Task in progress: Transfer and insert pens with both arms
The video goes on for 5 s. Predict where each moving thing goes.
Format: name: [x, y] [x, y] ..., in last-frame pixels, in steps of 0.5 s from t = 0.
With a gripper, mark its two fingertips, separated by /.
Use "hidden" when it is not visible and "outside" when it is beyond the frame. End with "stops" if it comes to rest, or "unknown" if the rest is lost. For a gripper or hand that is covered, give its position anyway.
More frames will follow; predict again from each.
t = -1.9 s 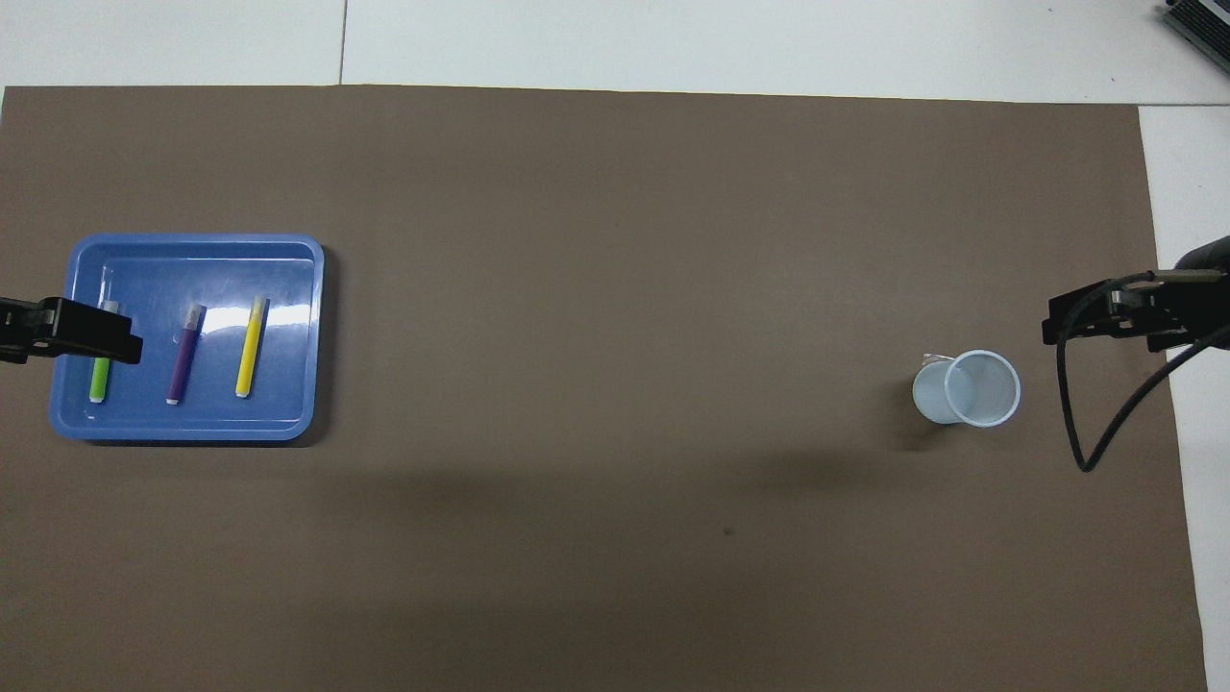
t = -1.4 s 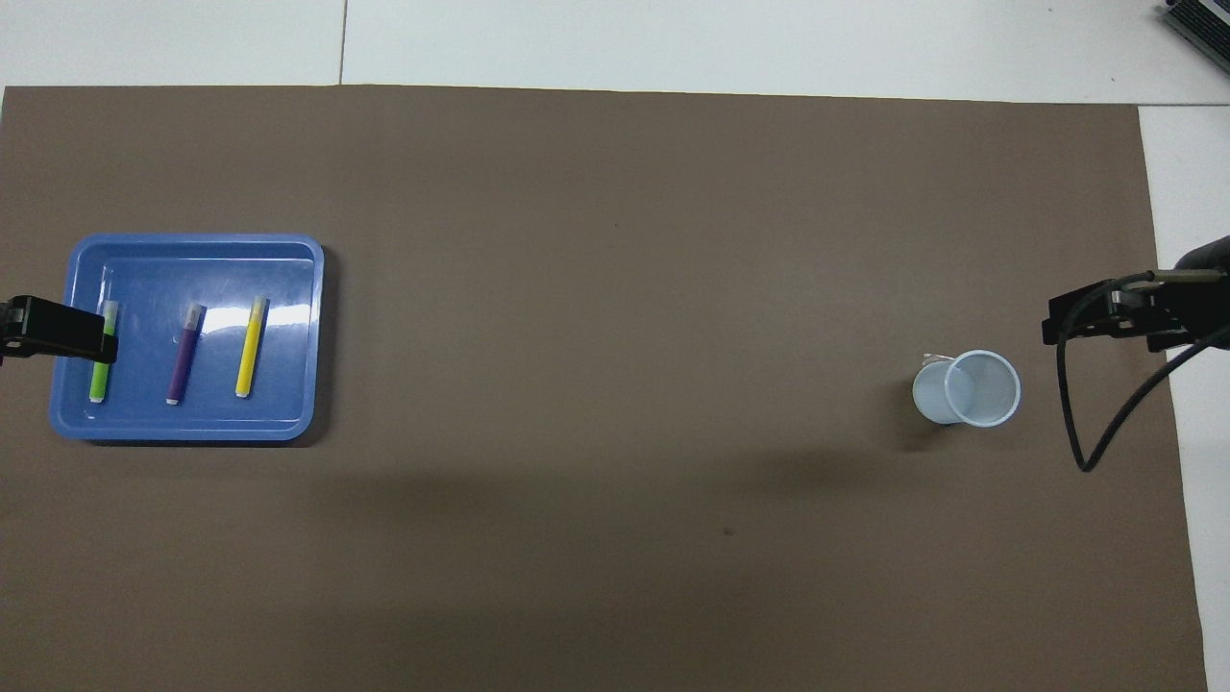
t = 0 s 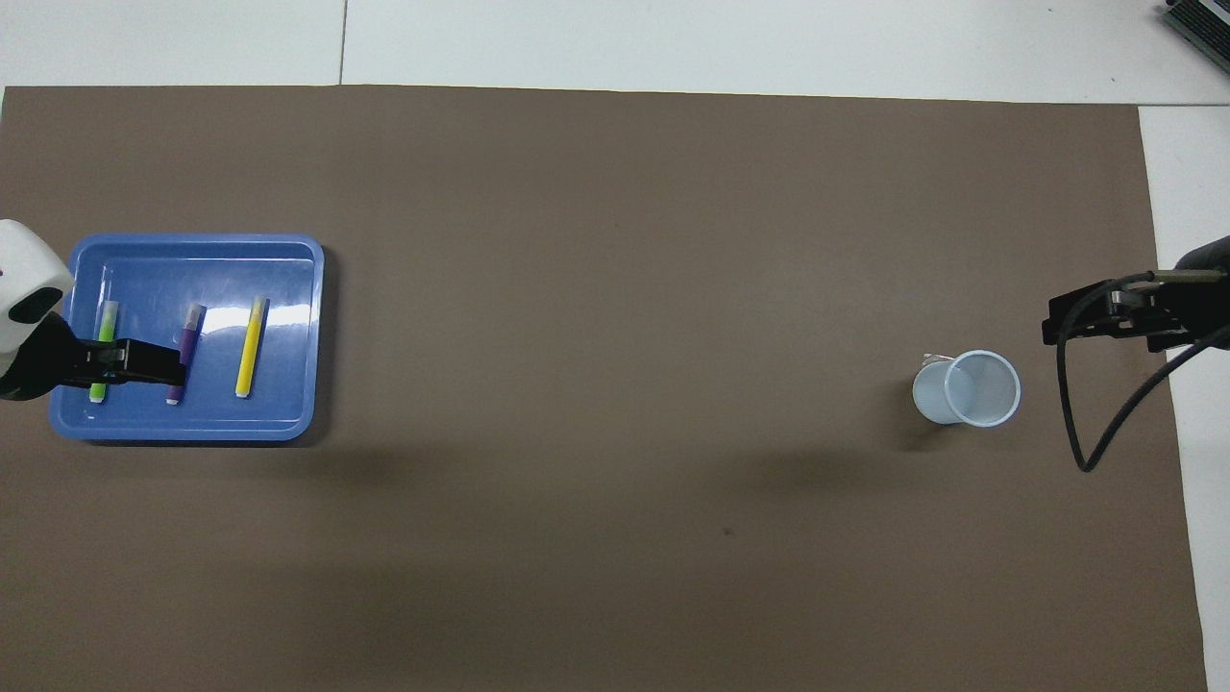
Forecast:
yellow pen: [250, 346] [250, 346] [250, 346] [250, 346] [250, 346] [250, 346] [252, 346] [252, 349] [240, 342] [246, 334] [295, 327]
robot's left gripper: [177, 374]/[88, 376] [220, 349]/[142, 349] [248, 340]/[181, 340] [269, 336]/[207, 336] [276, 339]/[221, 340] [270, 337]/[240, 337] [262, 335]/[250, 336] [261, 339]/[249, 339] [242, 331]/[229, 333] [263, 313]/[252, 323] [295, 302]/[290, 318]

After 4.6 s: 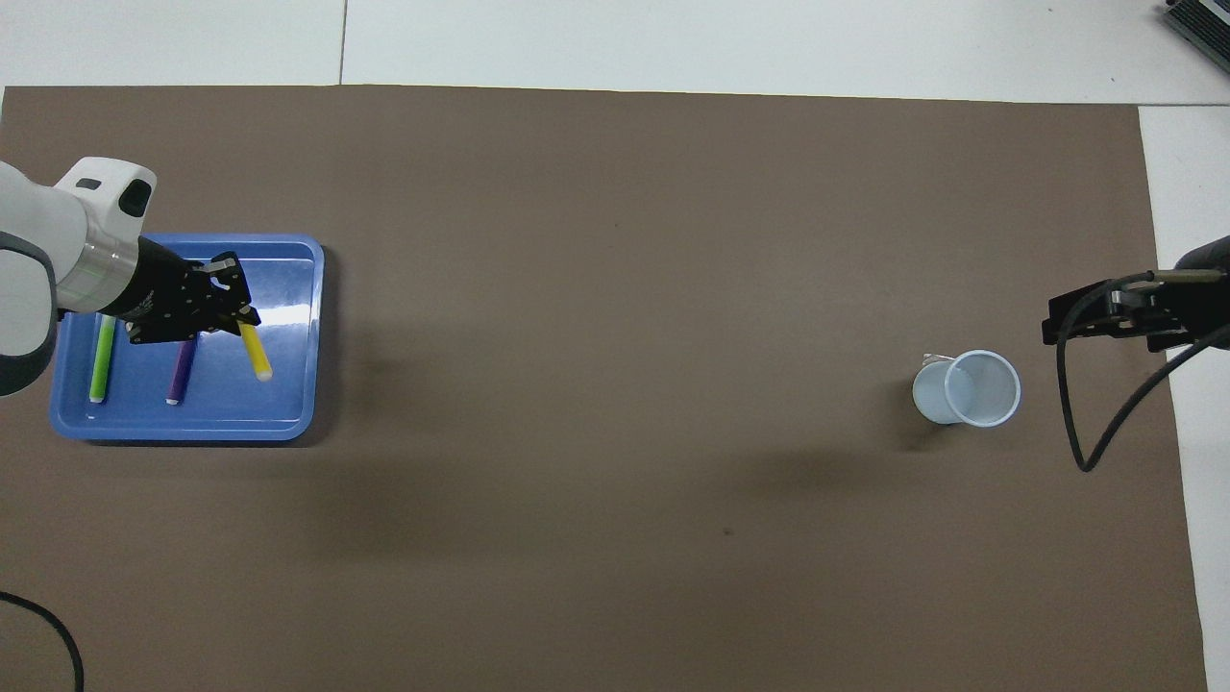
yellow pen: [248, 333] [304, 326] [358, 322] [394, 333] [435, 352] [442, 354] [447, 356] [452, 356] stops
robot's left gripper: [271, 311]/[261, 322] [305, 304]/[300, 321] [372, 315]/[370, 333] [392, 322]/[391, 340] [437, 344]/[436, 361] [445, 345]/[444, 363] [451, 345]/[450, 363] stops
robot's right gripper: [1149, 340]/[1049, 333] [1148, 340]/[1049, 334] [1070, 343]/[976, 341] [937, 319]/[854, 300] [777, 285]/[701, 241] [637, 340]/[555, 295] [531, 359]/[452, 322] [522, 349]/[460, 320] [496, 344]/[472, 332] stops

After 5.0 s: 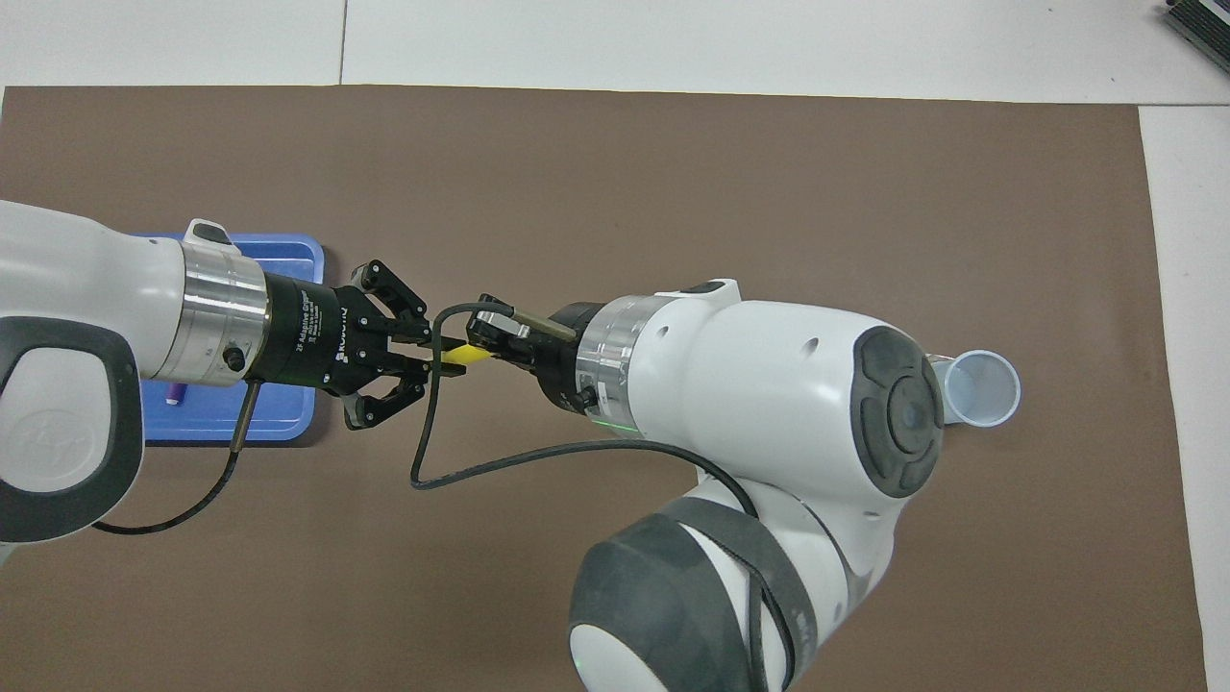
yellow pen: [457, 356] [541, 334] [766, 328] [947, 335] [1005, 365] [1011, 390] [991, 388] [972, 377] [972, 377] hidden hidden
robot's left gripper: [456, 348]/[456, 367] [457, 317]/[452, 409] [420, 338]/[383, 428] [303, 364]/[236, 417] [252, 379]/[169, 403] [203, 381]/[115, 382] [157, 385]/[67, 375] [114, 392]/[29, 383] [157, 368]/[80, 358] [175, 355]/[111, 345] [195, 345]/[134, 336]
robot's right gripper: [494, 343]/[478, 335] [558, 322]/[543, 315] [774, 307]/[759, 306] [993, 303]/[979, 309] [1014, 346]/[1000, 351] [1035, 368]/[1021, 370] [1016, 380]/[1001, 378] [1048, 400]/[983, 393] [919, 389]/[861, 374] [782, 378]/[735, 354] [706, 382]/[661, 354]

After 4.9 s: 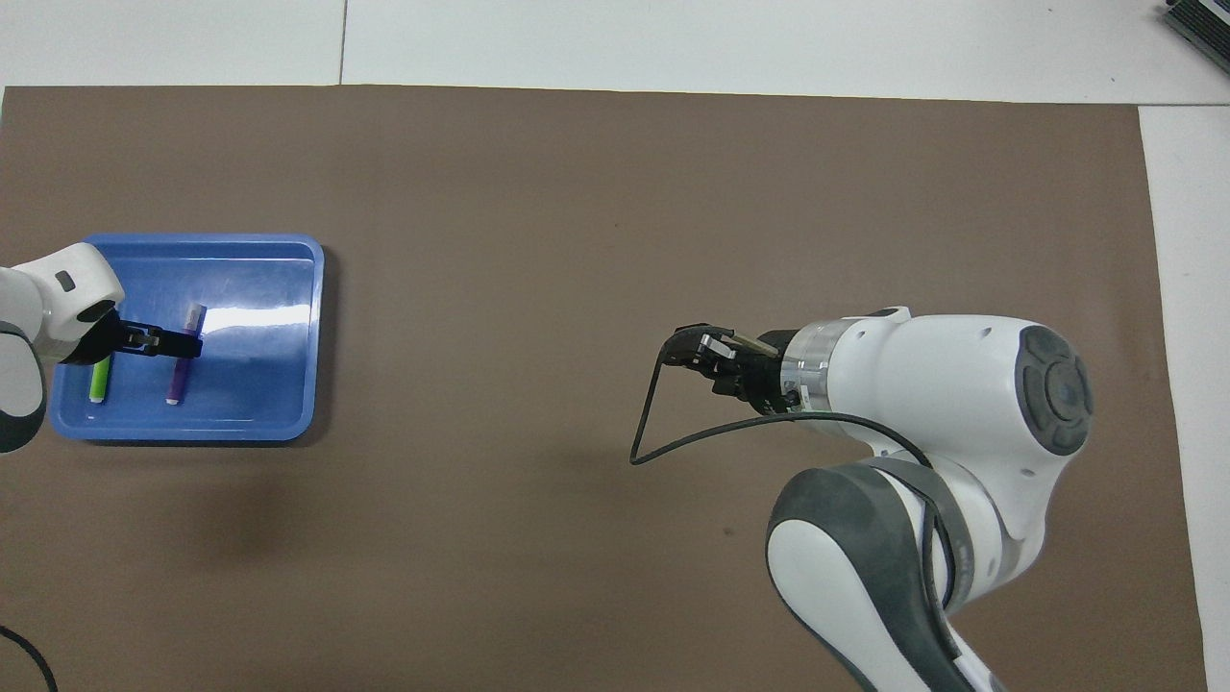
purple pen: [184, 354] [184, 354] [184, 354] [178, 354] [177, 355] [187, 357] [222, 362] [286, 366] [334, 362] [380, 369] [385, 375]
robot's left gripper: [193, 346]/[132, 337] [199, 343]/[145, 335] [197, 341]/[157, 336] [187, 337]/[168, 334] [183, 336]/[172, 335] [208, 336]/[196, 337] [236, 342]/[223, 347] [286, 345]/[276, 357] [330, 349]/[324, 365] [372, 357]/[368, 374] [375, 362]/[371, 380]
robot's right gripper: [715, 382]/[669, 355] [689, 378]/[643, 347] [676, 385]/[624, 347] [667, 389]/[614, 345] [684, 382]/[629, 332] [694, 376]/[640, 324] [696, 373]/[643, 321] [655, 378]/[600, 327] [571, 400]/[510, 353] [480, 412]/[406, 367] [424, 401]/[350, 362]

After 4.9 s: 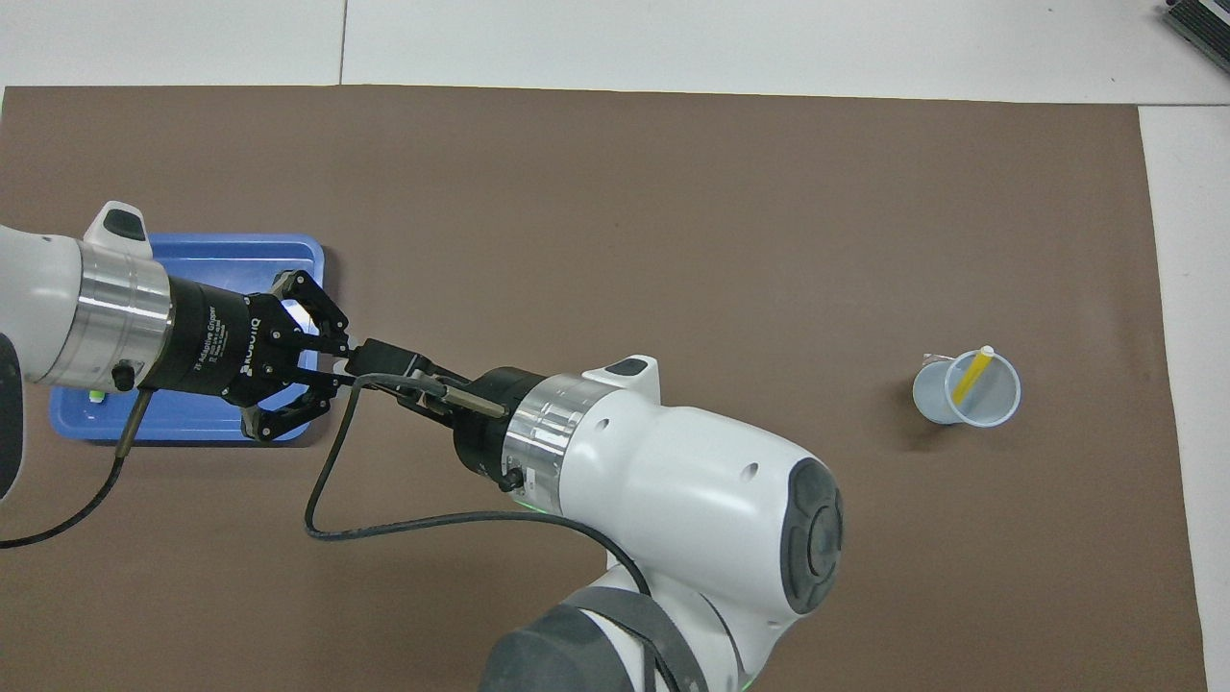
purple pen: [384, 375] [386, 377] [383, 377] [381, 377] [388, 372] [405, 362] [507, 348] [740, 337] [941, 345] [1043, 376] [1015, 368]
robot's left gripper: [375, 362]/[371, 379] [376, 365]/[373, 382] [376, 365]/[373, 383] [371, 363]/[367, 381] [375, 345]/[362, 404] [361, 338]/[346, 402] [277, 350]/[250, 405] [173, 389]/[128, 417] [128, 394]/[77, 401] [102, 368]/[53, 366] [107, 354]/[60, 347]
robot's right gripper: [432, 401]/[359, 360] [403, 387]/[360, 364] [404, 377]/[370, 360] [398, 374]/[382, 366] [401, 370]/[386, 362] [415, 361]/[400, 353] [494, 341]/[480, 334] [731, 332]/[716, 331] [985, 337]/[971, 340] [1059, 364]/[1045, 367] [1043, 350]/[1028, 353]

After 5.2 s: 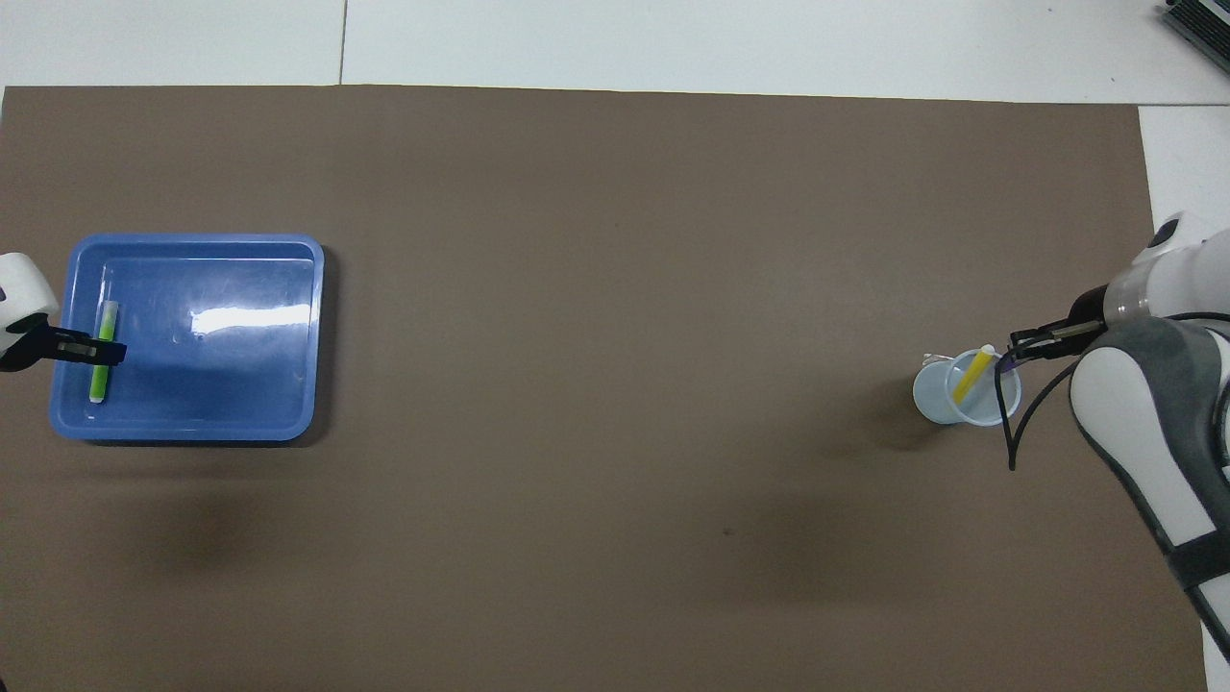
purple pen: [1005, 365] [996, 362] [977, 405] hidden hidden hidden hidden hidden hidden hidden hidden
green pen: [104, 352] [104, 352] [104, 352] [104, 352] [106, 351] [111, 348] [130, 337] [183, 323] [249, 307] [324, 305] [357, 327]
robot's left gripper: [114, 351]/[68, 342] [124, 340]/[78, 328] [118, 342]/[75, 334] [128, 340]/[85, 336] [118, 336]/[98, 334] [115, 333]/[102, 333] [131, 322]/[118, 323] [175, 308]/[163, 315] [243, 294]/[236, 307] [318, 290]/[315, 307] [371, 326]/[370, 344]
robot's right gripper: [1027, 350]/[1013, 352] [1026, 357]/[995, 362] [965, 352]/[928, 356] [800, 331]/[764, 326] [676, 342]/[633, 328] [651, 349]/[608, 333] [638, 349]/[598, 326] [643, 346]/[600, 313] [663, 338]/[625, 300] [653, 328]/[621, 283] [579, 325]/[549, 269]

